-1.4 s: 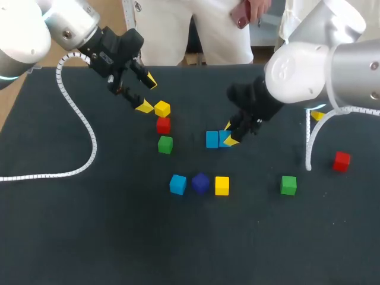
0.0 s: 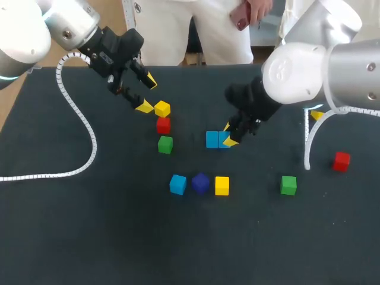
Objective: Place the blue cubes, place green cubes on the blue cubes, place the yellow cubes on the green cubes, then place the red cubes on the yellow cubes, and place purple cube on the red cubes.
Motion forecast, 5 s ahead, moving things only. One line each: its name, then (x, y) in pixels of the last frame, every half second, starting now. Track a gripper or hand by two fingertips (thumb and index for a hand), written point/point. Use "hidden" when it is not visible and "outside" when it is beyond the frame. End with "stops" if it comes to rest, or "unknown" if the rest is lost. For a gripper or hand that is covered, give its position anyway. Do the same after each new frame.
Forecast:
hand on the left: outside outside (191, 1)/(181, 2) outside outside outside outside outside outside (154, 1)/(148, 5) (154, 3)/(147, 8)

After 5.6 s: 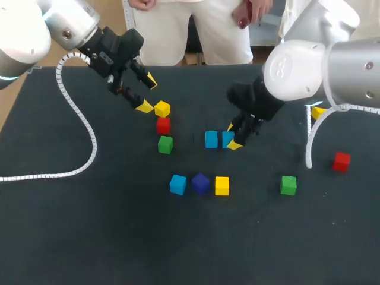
hand on the left: (154, 4)/(147, 9) (151, 7)/(143, 14) outside outside (151, 8)/(147, 12) (174, 5)/(169, 9) outside outside outside outside outside
hand on the right: (248, 11)/(254, 24) (247, 11)/(254, 23) (246, 9)/(252, 20) (246, 7)/(252, 17) (264, 3)/(269, 8) (283, 6)/(286, 13) (290, 11)/(293, 25) (263, 17)/(267, 33) (184, 23)/(189, 38) (106, 29)/(112, 42) outside
robot's left gripper: (153, 87)/(150, 109) (153, 87)/(150, 109) (153, 87)/(150, 109) (153, 87)/(150, 109) (153, 87)/(150, 109) (153, 87)/(150, 109) (156, 85)/(151, 109) (160, 110)/(155, 133) (150, 147)/(143, 172) (149, 153)/(142, 181) (156, 150)/(146, 179)
robot's right gripper: (231, 147)/(230, 136) (235, 149)/(233, 127) (254, 144)/(250, 121) (271, 147)/(266, 123) (281, 139)/(273, 116) stops

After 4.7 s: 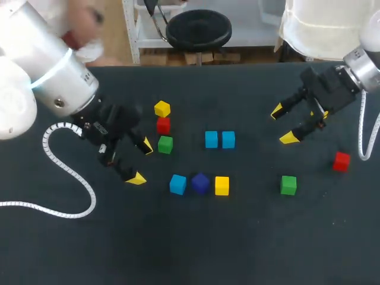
light blue cube: (178, 185) (178, 185) (178, 185) (178, 185) (178, 185) (178, 185) (178, 185) (181, 183) (183, 181) stops
robot's left gripper: (149, 153)/(142, 181) (165, 153)/(155, 183) (166, 165)/(157, 196) (175, 162)/(164, 190) (177, 163)/(166, 189) (175, 165)/(166, 191) (176, 165)/(167, 191) (177, 167)/(169, 189) (178, 169)/(170, 189) (186, 165)/(171, 192) (191, 162)/(173, 188)

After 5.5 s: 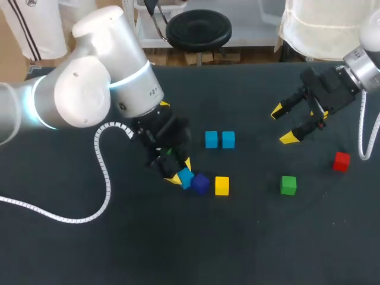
light blue cube: (185, 178) (184, 172) (184, 165) (184, 159) (186, 150) (187, 146) (187, 145) (190, 144) stops
hand on the left: outside outside outside outside outside outside (141, 28)/(138, 36) (188, 31)/(184, 38) (211, 29)/(210, 36) (215, 36)/(215, 43) (209, 27)/(205, 32)
hand on the right: outside outside outside outside outside outside outside (199, 1)/(193, 2) (191, 2)/(183, 3) (191, 1)/(181, 4) (191, 1)/(180, 3)
robot's left gripper: (188, 171)/(179, 183) (181, 172)/(176, 181) (179, 165)/(176, 175) (181, 154)/(179, 164) (182, 146)/(181, 154) (182, 141)/(182, 150) (182, 141)/(182, 150) (184, 140)/(184, 149) (187, 140)/(188, 148) (184, 141)/(186, 149) (187, 137)/(189, 145)

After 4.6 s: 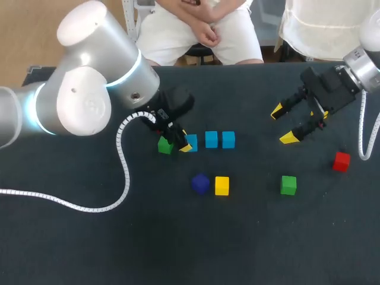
light blue cube: (191, 143) (193, 142) (195, 141) stops
hand on the left: (216, 39)/(216, 45) (207, 24)/(203, 29) (198, 10)/(190, 13) (182, 7)/(175, 10) (163, 21)/(161, 29) (171, 40)/(166, 46) stops
hand on the right: (191, 1)/(180, 4) (191, 1)/(180, 3) (190, 1)/(180, 2) (189, 1)/(179, 2) (187, 1)/(177, 3) (186, 1)/(176, 4) (185, 1)/(175, 5) stops
robot's left gripper: (185, 140)/(187, 148) (188, 136)/(190, 144) stops

